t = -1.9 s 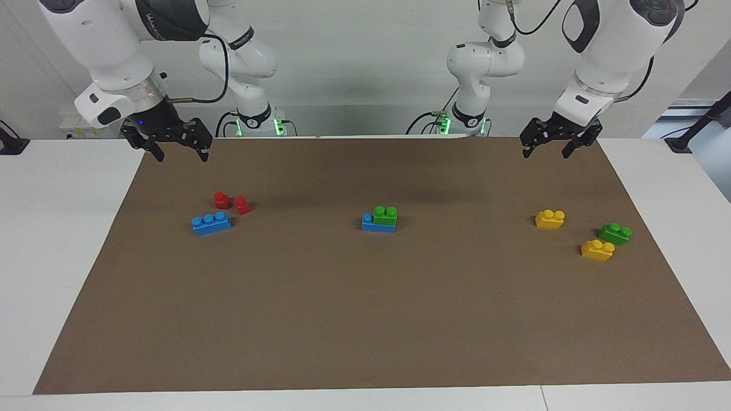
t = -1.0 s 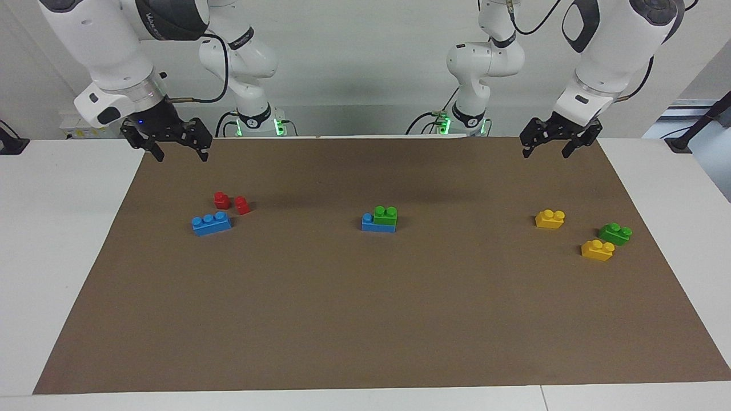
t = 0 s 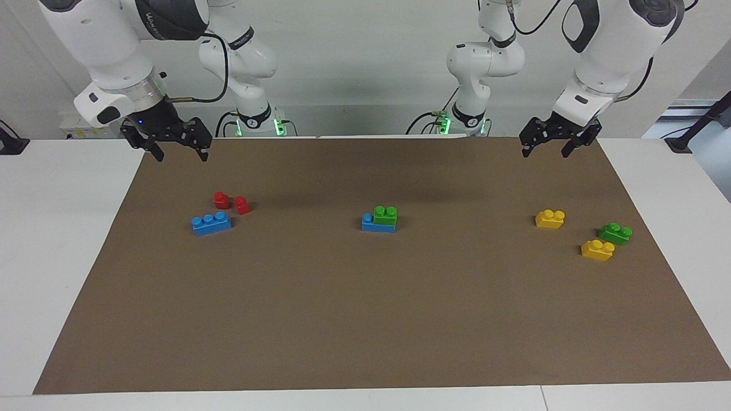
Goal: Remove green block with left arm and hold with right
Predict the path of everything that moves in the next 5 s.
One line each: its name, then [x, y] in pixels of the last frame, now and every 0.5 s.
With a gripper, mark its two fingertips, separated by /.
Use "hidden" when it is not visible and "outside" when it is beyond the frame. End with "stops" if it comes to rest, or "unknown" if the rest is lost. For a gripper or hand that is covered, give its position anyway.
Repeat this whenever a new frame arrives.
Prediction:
robot's left gripper: [528, 154]/[564, 154] [526, 155]/[562, 153] [512, 157]/[545, 151] [490, 165]/[516, 151] [467, 174]/[480, 153] [445, 180]/[446, 157] [420, 200]/[418, 175] [412, 215]/[407, 189] [408, 227]/[402, 201] [401, 236]/[395, 210] [397, 234]/[391, 209]
robot's right gripper: [163, 158]/[204, 158] [163, 158]/[204, 158] [189, 161]/[223, 172] [238, 177]/[260, 195] [293, 186]/[303, 210] [317, 189]/[323, 214] [327, 193]/[332, 219] [341, 196]/[340, 223] [350, 198]/[349, 224] [356, 204]/[355, 229] [363, 205]/[363, 229]

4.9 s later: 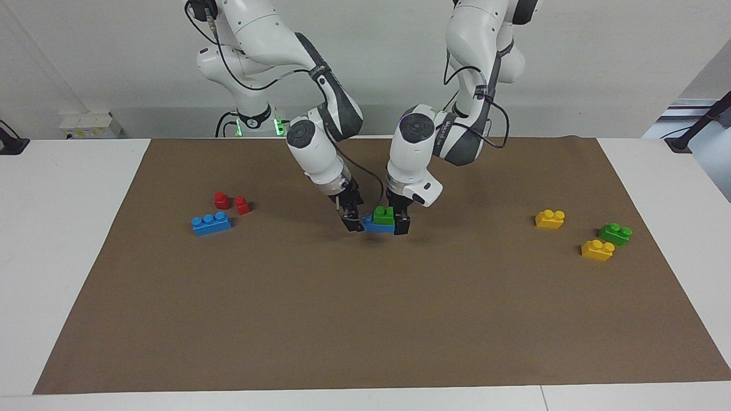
green block: [385, 216] [385, 216] [385, 216] [386, 214] [386, 212] [385, 214] [384, 215] [393, 215] [420, 219] [462, 229] [512, 234]
long blue block: [379, 224] [379, 224] [379, 224] [380, 222] [382, 220] [380, 222] [378, 224] [379, 223] [371, 223] [338, 225] [259, 237]
robot's left gripper: [398, 235]/[392, 209] [396, 234]/[390, 209] [396, 235]/[391, 209] [397, 235]/[391, 209] [397, 234]/[392, 209] [395, 228]/[392, 214] [393, 225]/[392, 215] [400, 224]/[398, 214] [432, 230]/[430, 219] [484, 242]/[483, 231] [525, 246]/[524, 236]
robot's right gripper: [362, 206]/[362, 230] [363, 207]/[363, 231] [364, 212]/[364, 234] [369, 213]/[369, 231] [370, 218]/[370, 227] [369, 221]/[369, 229] [368, 222]/[368, 230] [369, 221]/[369, 230] [367, 221]/[368, 229] [309, 224]/[311, 234] [239, 241]/[240, 250]

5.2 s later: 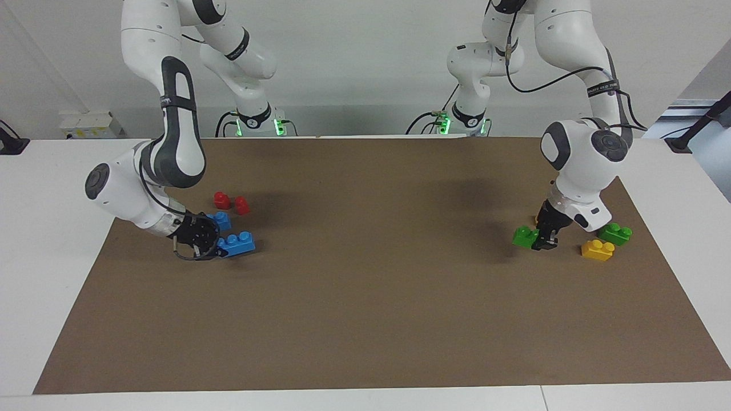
green block: [527, 236] [536, 247] [539, 250] stops
robot's left gripper: [536, 248]/[536, 238] [547, 258]/[547, 248] [551, 262]/[550, 252] [550, 263]/[550, 254] [552, 269]/[553, 244] [548, 262]/[559, 238] [544, 240]/[565, 222] [538, 215]/[570, 203] [538, 190]/[574, 185] [534, 170]/[570, 168] [531, 159]/[566, 158]
robot's right gripper: [226, 245]/[227, 255] [225, 247]/[226, 257] [223, 245]/[224, 257] [218, 230]/[220, 256] [195, 209]/[204, 233] [151, 182]/[182, 191] [157, 169]/[194, 171] [153, 169]/[191, 169] [160, 170]/[199, 169] [149, 169]/[189, 169] [142, 168]/[183, 169]

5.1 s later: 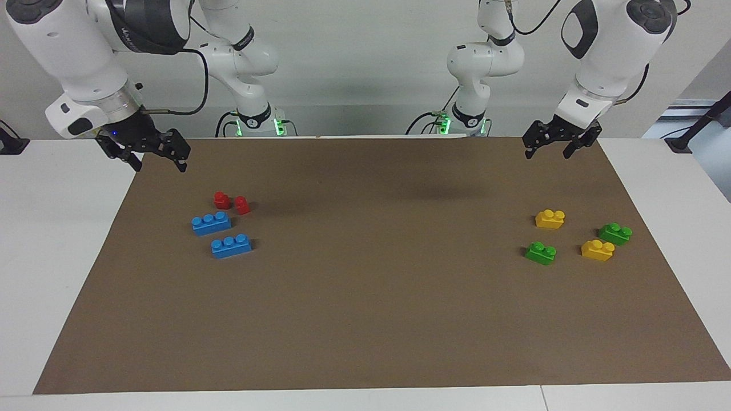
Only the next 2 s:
robot's left gripper: [531, 157]/[566, 156] [535, 150]/[571, 149] [535, 150]/[571, 149] [539, 150]/[575, 150] [539, 137]/[576, 136]

